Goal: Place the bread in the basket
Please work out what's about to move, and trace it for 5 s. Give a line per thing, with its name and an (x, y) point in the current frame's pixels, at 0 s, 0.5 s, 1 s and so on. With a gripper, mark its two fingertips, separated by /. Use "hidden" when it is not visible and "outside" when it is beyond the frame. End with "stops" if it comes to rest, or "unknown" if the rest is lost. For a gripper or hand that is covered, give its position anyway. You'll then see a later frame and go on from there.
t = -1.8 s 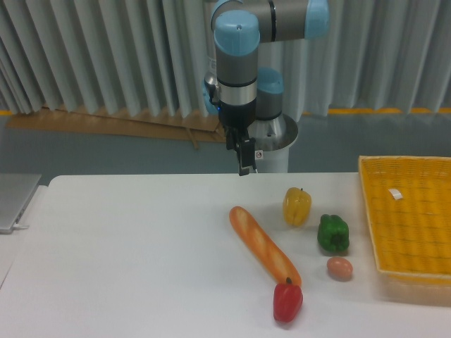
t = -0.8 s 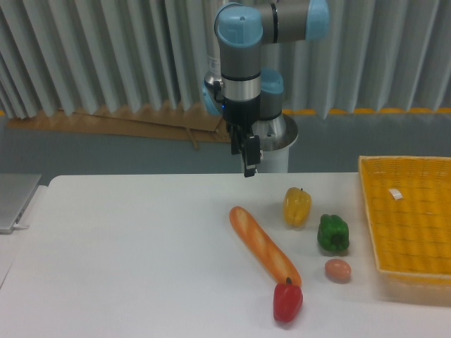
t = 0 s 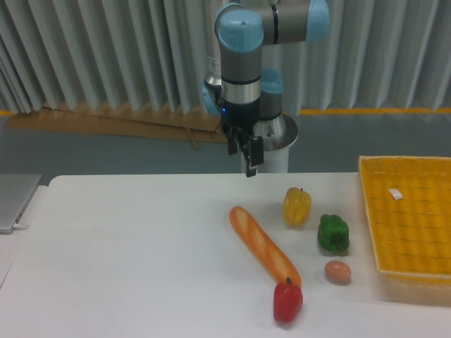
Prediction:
gripper: (250, 176)/(233, 155) (261, 174)/(231, 159) (301, 178)/(267, 166) (280, 186)/(243, 180) (281, 208)/(245, 202) (282, 223)/(247, 216) (284, 231)/(249, 223) (288, 240)/(253, 233) (300, 248)/(264, 242) (301, 255)/(265, 248) (300, 262)/(265, 255)

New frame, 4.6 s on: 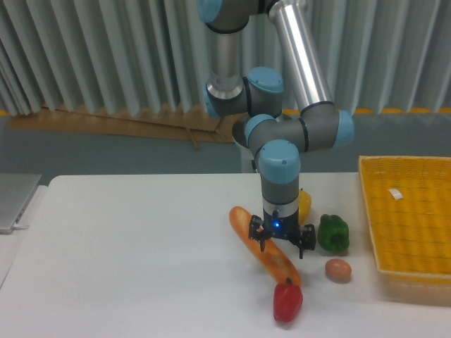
baguette bread: (264, 247) (264, 247) (264, 247) (264, 247) (261, 248) (255, 250) (253, 246) (252, 237) (255, 215) (267, 190) (291, 179)
gripper: (301, 256)/(265, 249) (300, 263)/(264, 256) (297, 265)/(262, 258) (297, 269)/(262, 261) (290, 270)/(269, 264) (282, 269)/(271, 266) (276, 262)/(265, 258) (274, 256)/(264, 252) (275, 232)/(265, 227) (284, 207)/(275, 201) (303, 195)/(295, 188)

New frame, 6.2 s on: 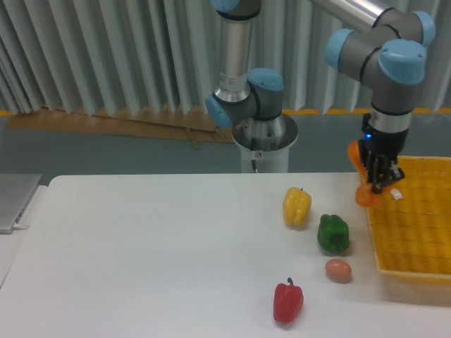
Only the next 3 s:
baguette bread: (366, 173) (401, 182) (421, 192) (420, 207) (411, 227) stops
gripper: (376, 194)/(370, 187) (411, 203)/(405, 196) (429, 210)/(423, 203) (429, 226)/(423, 219) (430, 239)/(409, 211) (413, 232)/(394, 205) (376, 223)/(358, 196)

